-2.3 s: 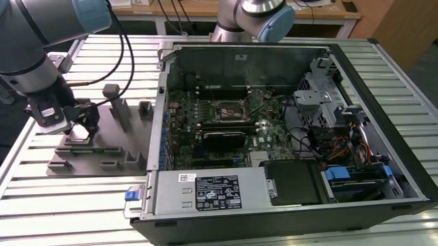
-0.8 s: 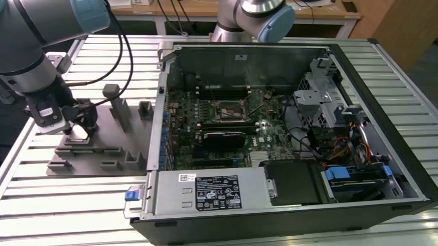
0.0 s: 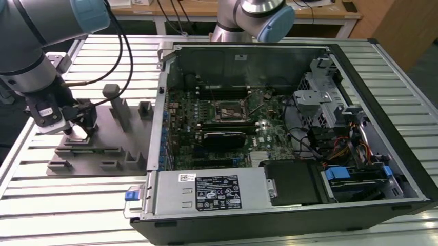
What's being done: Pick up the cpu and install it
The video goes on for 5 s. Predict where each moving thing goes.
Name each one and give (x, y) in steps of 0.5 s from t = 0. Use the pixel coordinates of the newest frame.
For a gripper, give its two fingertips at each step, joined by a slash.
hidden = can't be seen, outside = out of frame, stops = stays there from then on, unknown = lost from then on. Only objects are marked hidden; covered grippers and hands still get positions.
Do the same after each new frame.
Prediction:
silver square CPU: (79, 135) (77, 132) (75, 129) (72, 125) (69, 122) (67, 119) (65, 116) (64, 114) (62, 111) (59, 108) (57, 105)
gripper: (92, 134)/(74, 134) (91, 133)/(73, 132) (89, 130)/(71, 129) (87, 127)/(69, 126) (85, 124)/(66, 124) (84, 122)/(65, 121) (82, 119)/(63, 119) (81, 117)/(61, 116) (79, 114)/(59, 113) (77, 111)/(56, 110) (75, 108)/(54, 107)

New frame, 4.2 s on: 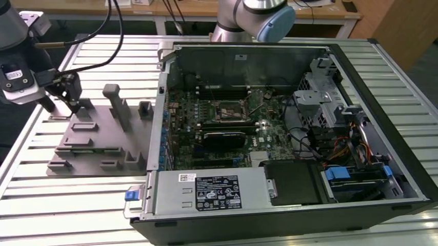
silver square CPU: (61, 110) (58, 107) (56, 103) (53, 100) (50, 96) (47, 91) (44, 87) (41, 83) (38, 78) (34, 73) (30, 69)
gripper: (78, 113)/(58, 112) (76, 110)/(55, 109) (74, 106)/(53, 105) (72, 103)/(51, 102) (69, 98)/(48, 98) (67, 94)/(45, 93) (64, 90)/(42, 89) (62, 86)/(39, 85) (59, 82)/(36, 81) (56, 77)/(32, 76) (53, 72)/(28, 71)

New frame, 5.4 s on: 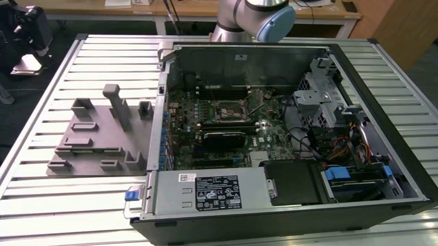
silver square CPU: (27, 66) (28, 65) (32, 65) (37, 65) (44, 65) (52, 65) (60, 64) (68, 64) (77, 64) (85, 64) (93, 64)
gripper: (51, 69)/(26, 68) (51, 69)/(26, 68) (53, 69)/(28, 68) (60, 69)/(35, 68) (67, 69)/(42, 68) (74, 69)/(49, 68) (81, 69)/(57, 68) (89, 69)/(65, 68) (97, 69)/(72, 68) (104, 69)/(80, 68) (112, 69)/(88, 68)

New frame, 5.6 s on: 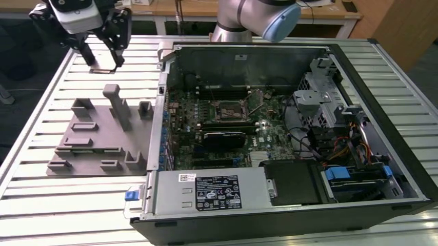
silver square CPU: (103, 64) (114, 64) (125, 64) (135, 64) (144, 64) (153, 64) (161, 64) (170, 64) (180, 64) (189, 64) (197, 65)
gripper: (122, 69)/(98, 68) (132, 69)/(108, 68) (144, 69)/(120, 68) (153, 69)/(129, 68) (161, 69)/(138, 68) (169, 69)/(146, 68) (176, 69)/(153, 68) (185, 69)/(162, 68) (196, 69)/(172, 68) (203, 70)/(180, 69) (210, 70)/(187, 69)

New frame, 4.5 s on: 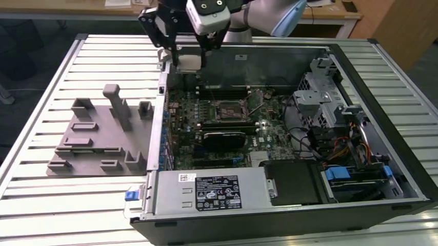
silver square CPU: (189, 64) (197, 65) (205, 67) (213, 70) (221, 73) (226, 75) (230, 77) (232, 79) (233, 82) (234, 84) (234, 86)
gripper: (203, 70)/(180, 69) (210, 70)/(187, 69) (218, 72)/(196, 71) (226, 76)/(204, 75) (233, 79)/(211, 78) (237, 82)/(216, 80) (240, 83)/(219, 81) (241, 84)/(221, 83) (243, 86)/(223, 85) (243, 88)/(224, 87) (242, 90)/(223, 89)

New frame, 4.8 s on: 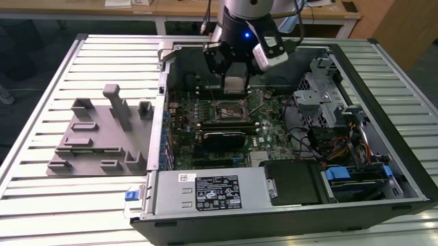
silver square CPU: (234, 85) (234, 88) (233, 90) (233, 92) (233, 94) (233, 96) (233, 98) stops
gripper: (243, 89)/(224, 89) (242, 91)/(223, 90) (241, 92)/(222, 92) (240, 95)/(222, 95) (240, 97)/(222, 97) (240, 100)/(222, 99) (240, 101)/(222, 101) stops

